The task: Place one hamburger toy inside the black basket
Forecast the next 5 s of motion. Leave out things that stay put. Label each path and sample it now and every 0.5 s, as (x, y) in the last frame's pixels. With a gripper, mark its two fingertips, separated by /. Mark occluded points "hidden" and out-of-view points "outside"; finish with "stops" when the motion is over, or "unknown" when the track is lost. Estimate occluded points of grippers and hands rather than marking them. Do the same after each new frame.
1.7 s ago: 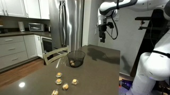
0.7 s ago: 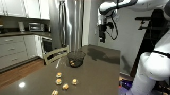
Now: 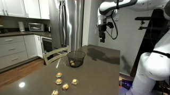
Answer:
gripper: (104, 43)/(102, 42) (100, 42)/(98, 43) (94, 43)/(92, 45) (90, 46)/(89, 49) (84, 50)/(84, 54) (80, 57)/(80, 62) (78, 64)/(79, 70) (73, 67)/(74, 75) (75, 73)/(76, 81) (77, 74)/(78, 84) (77, 75)/(78, 84)

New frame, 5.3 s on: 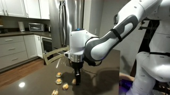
wrapped hamburger toy: (75, 82) (75, 82) (75, 81) (75, 81) (75, 78) (75, 74) (78, 63) (80, 57) (80, 59) (80, 61) (80, 61)
gripper: (76, 75)/(78, 84) (76, 76)/(76, 83) (76, 76)/(76, 82) (76, 77)/(77, 83) (76, 79)/(77, 82) (78, 74)/(78, 76) (80, 63)/(80, 64) (82, 53)/(82, 54) (80, 51)/(80, 52) (79, 49)/(78, 52) (79, 47)/(78, 52)

